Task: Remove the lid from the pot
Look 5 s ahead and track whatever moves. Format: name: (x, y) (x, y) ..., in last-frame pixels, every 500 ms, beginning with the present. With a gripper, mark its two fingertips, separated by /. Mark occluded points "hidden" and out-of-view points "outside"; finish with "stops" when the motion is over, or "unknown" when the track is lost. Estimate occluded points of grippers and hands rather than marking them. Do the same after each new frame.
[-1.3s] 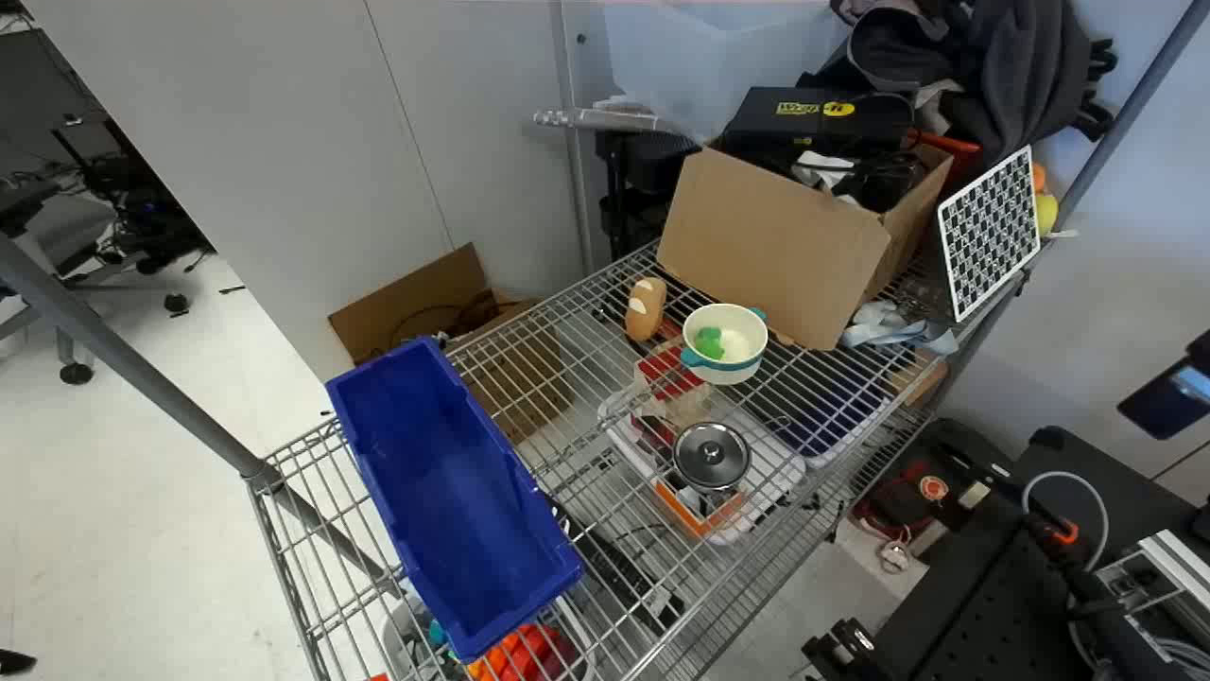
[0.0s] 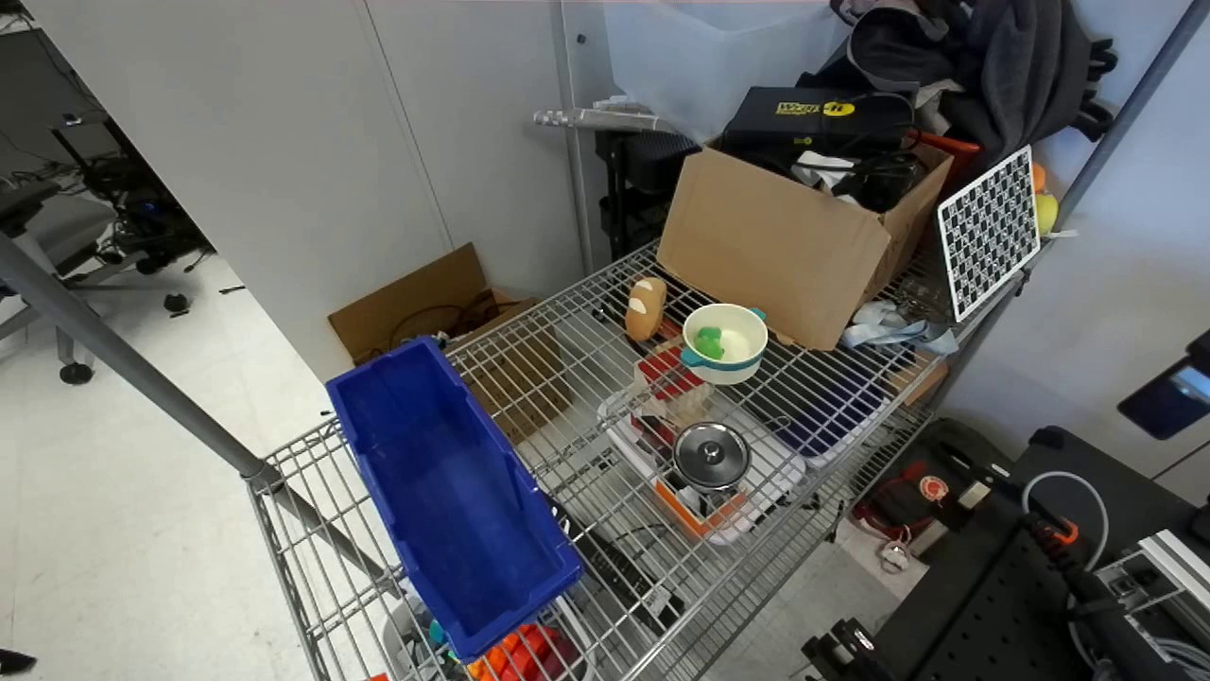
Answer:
round metal pot lid with knob: (711, 454) (711, 454) (711, 454) (711, 454) (711, 454) (711, 454) (711, 454) (711, 454) (711, 454) (688, 435) (622, 416)
gripper: (1199, 377)/(1146, 417) (1151, 354)/(1093, 395) (947, 330)/(876, 370) (836, 362)/(772, 401) (764, 403)/(706, 441) (744, 414)/(689, 453) (744, 421)/(690, 459) (737, 437)/(697, 465) (723, 443)/(711, 451) (700, 425)/(689, 433) (631, 403)/(619, 411)

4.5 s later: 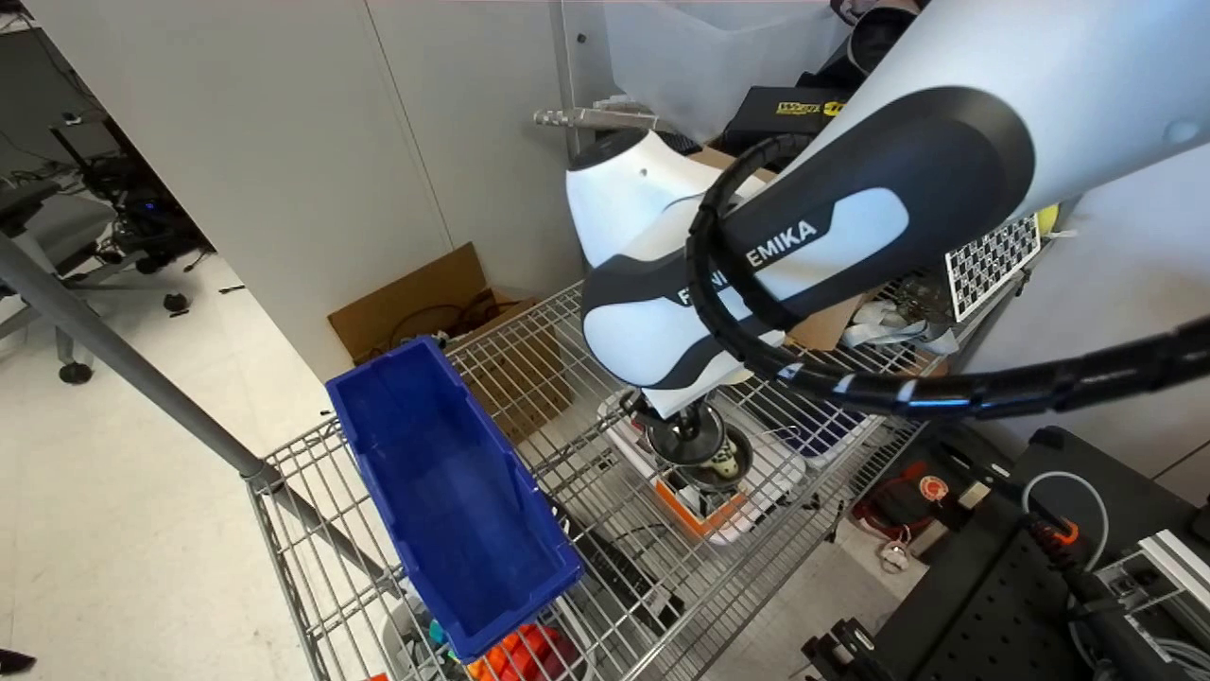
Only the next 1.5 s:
round metal pot lid with knob: (686, 433) (620, 417) (596, 436) (590, 439)
gripper: (696, 422)/(684, 430) (628, 404)/(615, 411) (608, 435)/(596, 441) (596, 413)/(561, 431)

